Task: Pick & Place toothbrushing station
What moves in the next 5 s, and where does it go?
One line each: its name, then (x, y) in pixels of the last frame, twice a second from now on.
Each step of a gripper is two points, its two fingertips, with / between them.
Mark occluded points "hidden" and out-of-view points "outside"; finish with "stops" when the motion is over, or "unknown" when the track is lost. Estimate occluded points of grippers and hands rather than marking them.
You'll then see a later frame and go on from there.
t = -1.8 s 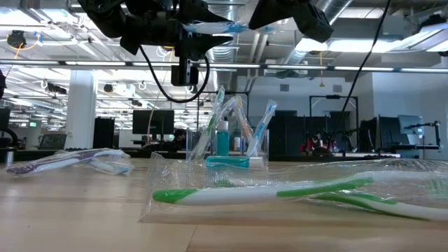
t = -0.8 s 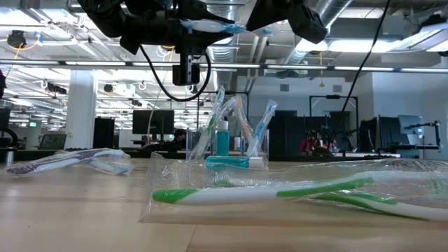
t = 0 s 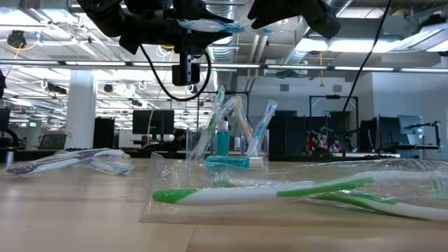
wrapped blue and white toothbrush: (225, 27) (227, 30) (233, 42) (208, 55) (195, 56) (196, 68) (201, 77) (202, 77) (204, 85) (204, 103) (204, 104)
robot's left gripper: (231, 30)/(232, 25) (233, 33)/(233, 27) (239, 44)/(239, 40) (214, 58)/(215, 55) (194, 60)/(196, 59) (198, 76)/(200, 75) (204, 81)/(205, 79) (203, 82)/(205, 81) (207, 91)/(208, 90) (207, 108)/(208, 108) (207, 110)/(209, 109)
robot's right gripper: (254, 26)/(251, 19) (270, 35)/(265, 21) (295, 42)/(292, 34) (309, 53)/(310, 46) (312, 54)/(315, 48) (338, 56)/(343, 53) (340, 46)/(341, 47) (329, 32)/(329, 34) stops

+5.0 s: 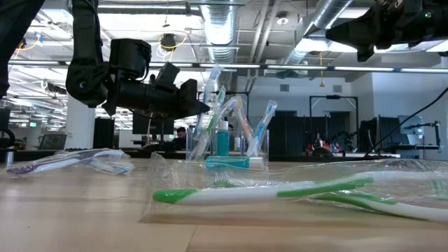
wrapped blue and white toothbrush: (204, 104) (206, 105) (208, 112) (208, 113) (205, 117) (203, 123) stops
robot's left gripper: (207, 110)/(209, 109) (207, 111)/(211, 109) (207, 116)/(210, 114) (207, 115)/(210, 114) (201, 116)/(204, 114) (200, 116)/(204, 114) (185, 109)/(189, 107) (164, 133)/(166, 130) (144, 150)/(147, 144) (144, 139)/(146, 132) (119, 135)/(122, 126)
robot's right gripper: (327, 32)/(327, 33) (327, 32)/(327, 33) (327, 32)/(327, 33) (327, 35)/(327, 36) (327, 36)/(327, 37) (328, 38)/(327, 39) (328, 38)/(327, 39) (328, 38)/(327, 39) (328, 39)/(327, 40) (327, 43)/(326, 44) (322, 45)/(322, 46)

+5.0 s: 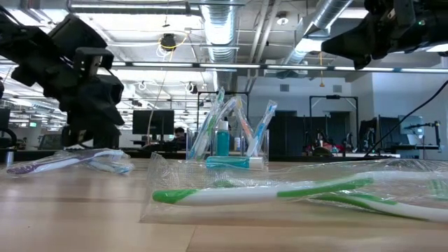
wrapped purple and white toothbrush: (66, 161) (66, 161) (66, 161) (66, 161) (66, 161) (66, 161) (66, 161) (66, 161) (60, 162) (55, 162) (68, 149)
robot's left gripper: (119, 135)/(122, 126) (106, 109)/(106, 107) (77, 105)/(77, 105) (45, 129)/(45, 129) (55, 125)/(55, 125) (53, 134)/(61, 126) (43, 158)/(53, 153) (59, 158)/(69, 153) (61, 170)/(72, 167) (60, 171)/(68, 169) (64, 169)/(66, 168)

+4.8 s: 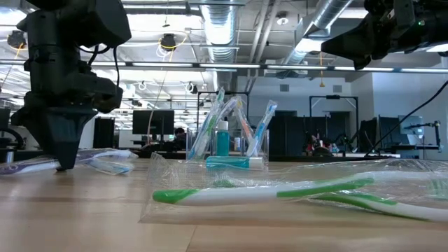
wrapped purple and white toothbrush: (54, 162) (89, 128) (125, 94) (160, 60) (184, 34) (207, 34) (222, 48) stops
robot's left gripper: (61, 171)/(66, 170) (69, 159)/(72, 158) (118, 110)/(120, 107) (163, 65)/(164, 63) (188, 37)/(189, 35) (213, 37)/(214, 36) (226, 56)/(227, 54) stops
robot's right gripper: (322, 46)/(321, 46) (322, 46)/(321, 47) (322, 46)/(322, 47) (322, 45)/(321, 46) (316, 37)/(316, 38) (294, 45)/(294, 45) (259, 40)/(260, 41) (242, 24)/(242, 25) (239, 21)/(240, 29) (232, 13)/(233, 26) (228, 12)/(230, 25)

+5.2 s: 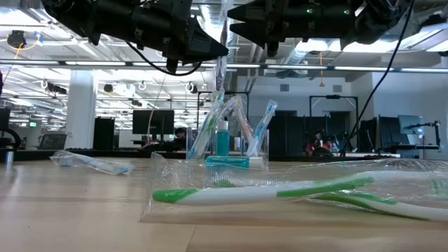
wrapped purple and white toothbrush: (223, 48) (222, 49) (220, 51) (220, 51) (220, 51) (220, 51) (223, 53) (230, 57) (238, 61) (243, 70) (249, 80)
robot's left gripper: (226, 54)/(227, 52) (226, 54)/(227, 53) (223, 59)/(224, 58) (223, 59)/(224, 58) (223, 59)/(224, 58) (223, 60)/(224, 58) (220, 55)/(224, 51) (208, 53)/(214, 45) stops
robot's right gripper: (228, 14)/(230, 27) (210, 27)/(213, 37) (208, 28)/(212, 37) (209, 27)/(211, 33) (209, 26)/(210, 29) (209, 26)/(210, 26) (211, 30)/(211, 31) (212, 36)/(212, 37) (225, 40)/(225, 40) (232, 58)/(233, 58) (238, 67)/(238, 67)

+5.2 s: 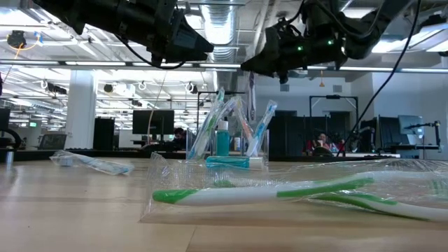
wrapped purple and white toothbrush: (251, 85) (252, 90) (253, 92) (254, 102) (255, 112) (255, 122) (255, 122) (257, 122) (260, 122) (263, 122) (265, 122)
robot's right gripper: (241, 67)/(241, 67) (242, 72)/(243, 72) (243, 73)/(243, 73) (254, 73)/(254, 73) (254, 84)/(254, 84) (246, 107)/(246, 107) (246, 107)/(247, 108) (244, 106)/(248, 109) (244, 99)/(249, 105) (251, 79)/(257, 85) (263, 61)/(268, 67)

